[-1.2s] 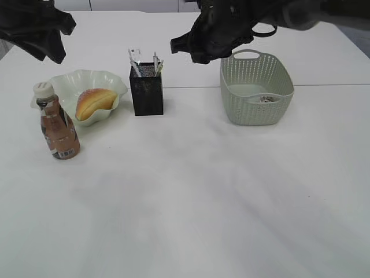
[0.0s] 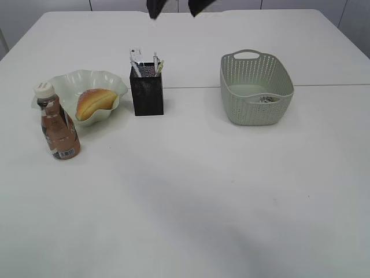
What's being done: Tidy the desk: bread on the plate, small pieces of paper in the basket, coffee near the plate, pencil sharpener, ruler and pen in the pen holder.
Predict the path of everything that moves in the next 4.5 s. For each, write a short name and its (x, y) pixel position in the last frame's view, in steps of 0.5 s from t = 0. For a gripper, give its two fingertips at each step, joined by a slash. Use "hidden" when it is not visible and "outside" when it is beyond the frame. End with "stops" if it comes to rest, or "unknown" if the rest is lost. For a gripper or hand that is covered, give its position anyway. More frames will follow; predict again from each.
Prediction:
robot's right gripper: (151, 4)/(187, 3) outside outside outside outside stops

